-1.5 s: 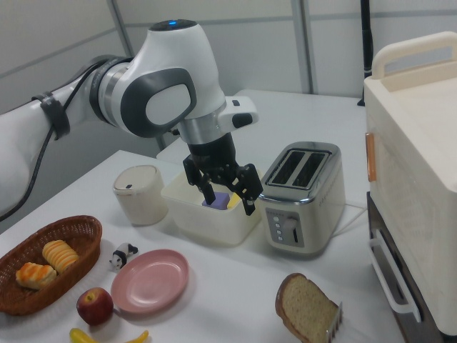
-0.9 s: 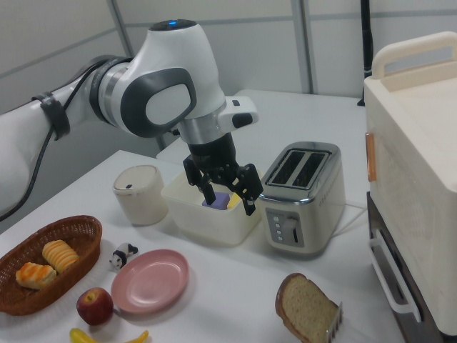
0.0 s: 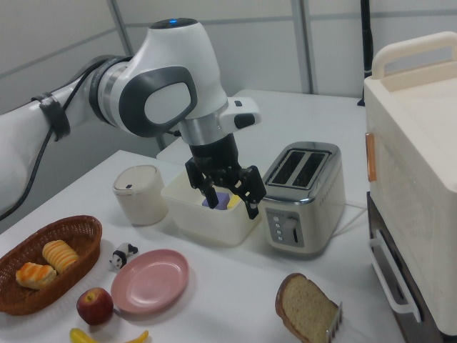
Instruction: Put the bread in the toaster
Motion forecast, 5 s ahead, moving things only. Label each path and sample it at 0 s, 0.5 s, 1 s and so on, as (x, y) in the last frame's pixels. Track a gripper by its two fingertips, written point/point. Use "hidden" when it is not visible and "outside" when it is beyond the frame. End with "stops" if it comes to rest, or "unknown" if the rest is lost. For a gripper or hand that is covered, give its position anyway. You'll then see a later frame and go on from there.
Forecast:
gripper: (254, 215)/(217, 206) (252, 220)/(214, 212) (255, 222)/(217, 213) (276, 245)/(237, 232) (285, 266)/(247, 253) (293, 276)/(255, 264) (293, 286)/(258, 276) (289, 289)/(264, 282) (291, 292)/(265, 285) (288, 294)/(271, 290) (288, 295)/(274, 292)

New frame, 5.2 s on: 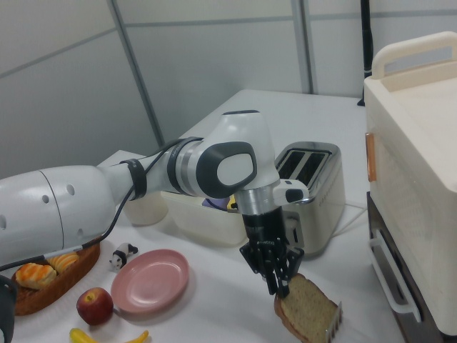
slice of brown bread: (306, 311) (306, 309) (305, 294) (304, 258) (303, 223) (303, 183) (303, 139) (300, 142) (296, 147) (295, 152) (298, 155)
gripper: (287, 295)/(276, 293) (284, 294)/(278, 293) (285, 287)/(279, 285) (287, 262)/(281, 261) (274, 217)/(271, 216) (276, 169)/(274, 168) (275, 133)/(273, 132) (274, 138)/(273, 137) (268, 149)/(267, 149) (261, 147)/(259, 146) (263, 148)/(262, 148)

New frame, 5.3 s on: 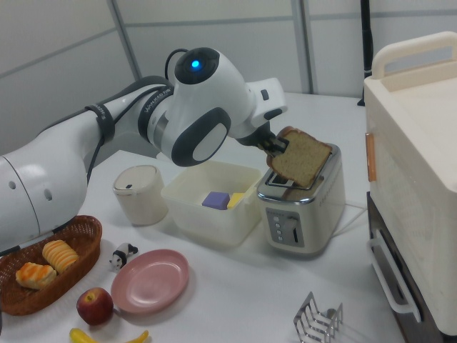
slice of brown bread: (299, 157) (302, 161) (305, 165) (309, 166) (314, 169) (318, 174) stops
gripper: (274, 153)/(273, 153) (286, 165)/(285, 164) (290, 180)/(289, 180) (294, 184)/(284, 181) (296, 183)/(277, 177) (293, 183)/(273, 176) (301, 196)/(282, 188) (307, 208)/(289, 197) (317, 197)/(304, 180) (329, 198)/(317, 179) (328, 196)/(317, 177)

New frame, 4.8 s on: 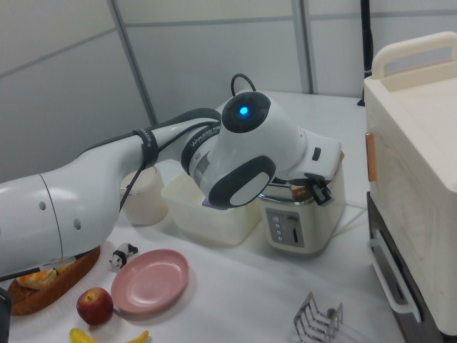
slice of brown bread: (317, 174) (317, 172) (310, 163) (305, 162) (302, 163) (299, 164) (301, 164) (301, 162) (301, 159) (313, 176) (336, 210)
gripper: (329, 197)/(318, 179) (324, 191)/(314, 175) (310, 166)/(307, 162) (298, 152)/(296, 150) (289, 160)/(286, 158) (287, 161)/(284, 158) (289, 167)/(276, 154) (289, 162)/(276, 149) (287, 150)/(285, 148) (291, 148)/(287, 144) (299, 156)/(274, 133)

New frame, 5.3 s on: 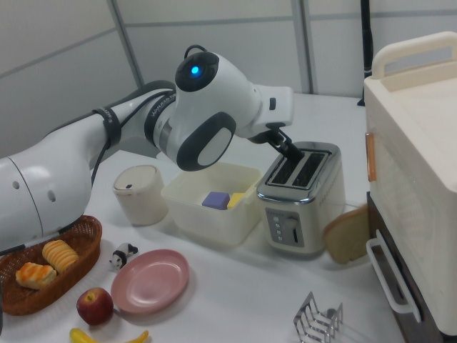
slice of brown bread: (351, 234) (309, 257) (267, 281) (244, 294) stops
gripper: (299, 157)/(273, 133) (298, 173)/(272, 150) (306, 205)/(275, 187) (292, 236)/(259, 221) (275, 256)/(240, 243) (277, 277)/(241, 265) (280, 294)/(244, 282) (283, 302)/(248, 290) (279, 306)/(246, 295) (271, 303)/(248, 296) (265, 300)/(263, 299)

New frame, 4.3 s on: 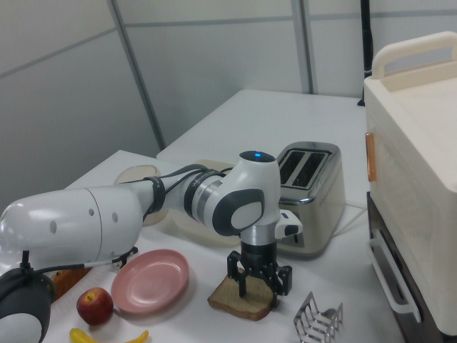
slice of brown bread: (244, 294) (242, 293) (240, 292) (243, 272) (246, 251) (244, 228) (253, 202) (269, 172) (285, 151) (298, 148) (312, 145)
gripper: (277, 305)/(245, 295) (268, 301)/(256, 298) (265, 299)/(264, 299) (265, 274)/(264, 273) (262, 248)/(260, 248) (261, 221)/(260, 220) (260, 195)/(258, 195) (272, 165)/(271, 165) (294, 142)/(292, 142) (303, 127)/(302, 127) (319, 137)/(317, 137)

